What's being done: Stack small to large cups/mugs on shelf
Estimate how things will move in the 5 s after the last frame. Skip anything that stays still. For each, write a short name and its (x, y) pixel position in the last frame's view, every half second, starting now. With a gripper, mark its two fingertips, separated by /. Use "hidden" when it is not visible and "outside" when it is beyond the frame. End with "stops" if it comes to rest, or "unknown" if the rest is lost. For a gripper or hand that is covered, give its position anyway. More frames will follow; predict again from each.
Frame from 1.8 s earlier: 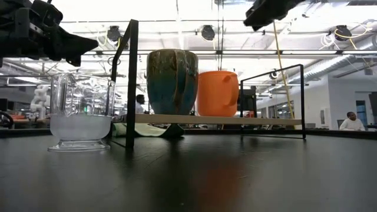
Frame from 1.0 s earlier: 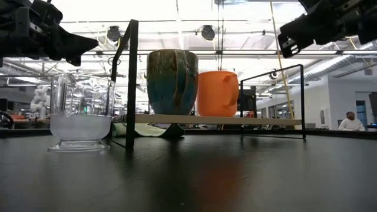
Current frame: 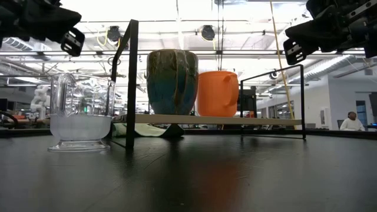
clear glass footed mug: (81, 112) (81, 112) (81, 112) (81, 112) (81, 112) (81, 112) (81, 112) (78, 110) (67, 106) (53, 97) (48, 50)
left gripper: (81, 16)/(78, 31) (87, 33)/(90, 36) (94, 66)/(95, 51) (94, 84)/(93, 62) (78, 82)/(88, 80) (88, 89)/(94, 87) (90, 96)/(97, 95) (88, 102)/(96, 99) (76, 107)/(91, 104) (69, 96)/(82, 94) (61, 45)/(72, 45)

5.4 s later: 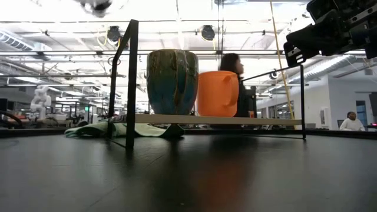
clear glass footed mug: (94, 1) hidden (250, 9) (274, 26) (283, 55) (264, 76) (275, 67) (254, 69) (233, 96) (227, 97) (221, 99)
left gripper: (100, 7)/(105, 6) outside outside outside (283, 48)/(280, 50) (270, 63)/(267, 65) (277, 54)/(274, 56) (265, 58)/(261, 60) (253, 81)/(249, 82) (248, 91)/(244, 92) (248, 92)/(241, 90)
right gripper: (286, 35)/(287, 39) (286, 35)/(287, 38) (286, 34)/(287, 38) (296, 29)/(295, 34) (319, 15)/(312, 26) (331, 7)/(320, 22) stops

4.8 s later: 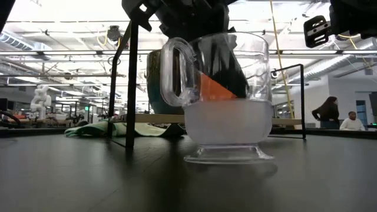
left gripper: (246, 97)/(241, 98) (252, 84)/(242, 78) outside outside (106, 9)/(104, 12) (97, 34)/(95, 37) (95, 53)/(94, 55) (93, 57)/(92, 59) (91, 61)/(90, 63) (90, 65)/(89, 67) (90, 66)/(89, 68)
right gripper: (331, 9)/(320, 24) (331, 9)/(320, 24) (330, 12)/(320, 26) (327, 7)/(317, 22) (320, 4)/(313, 19) (307, 5)/(303, 19) (297, 4)/(295, 17) (278, 3)/(277, 12) (258, 1)/(260, 8) (250, 4)/(248, 2) (235, 16)/(238, 11)

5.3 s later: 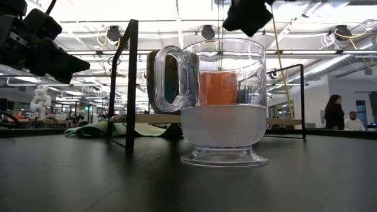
clear glass footed mug: (219, 102) (219, 102) (219, 102) (219, 102) (228, 100) (239, 98) (261, 78) (297, 31) (325, 69) (352, 108) (348, 107)
right gripper: (224, 25)/(231, 19) (207, 54)/(205, 35) (209, 69)/(206, 42) (211, 86)/(206, 53) (213, 89)/(209, 65) (215, 89)/(211, 77) (228, 68)/(226, 64) (260, 18)/(258, 14) (288, 56)/(283, 54) (316, 94)/(309, 95) (311, 94)/(302, 94)

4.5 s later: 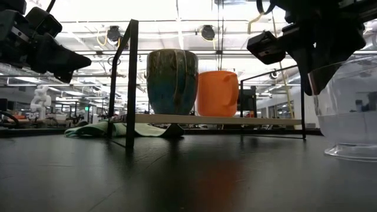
clear glass footed mug: (352, 108) (348, 107) (350, 105) (350, 105) (350, 105) (350, 105) (353, 102) (356, 100) (357, 100) (342, 102) (322, 81)
right gripper: (316, 94)/(309, 95) (311, 94)/(302, 94) (322, 90)/(307, 92) (330, 72)/(304, 79) (330, 64)/(309, 74) (330, 55)/(313, 69) (333, 69)/(321, 77) (336, 83)/(328, 84) (334, 92)/(329, 90) (311, 91)/(306, 90) (294, 75)/(292, 74)

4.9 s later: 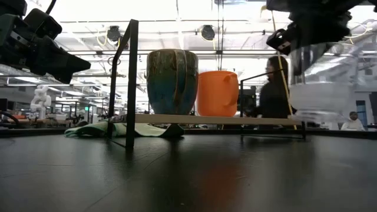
clear glass footed mug: (326, 81) (307, 82) (289, 83) (272, 85) (257, 90) (253, 92) (253, 97) (255, 99) stops
left gripper: (91, 64)/(90, 67) (91, 65)/(90, 68) (92, 66)/(91, 69) (92, 67)/(91, 70) (92, 70)/(91, 72) stops
right gripper: (297, 75)/(294, 74) (285, 75)/(282, 74) (273, 75)/(270, 74) (261, 76)/(258, 75) (248, 81)/(246, 81) (244, 83)/(242, 83) (244, 88)/(242, 88) (245, 91)/(243, 91) (246, 92)/(243, 91) (248, 83)/(245, 82) (252, 67)/(248, 66)

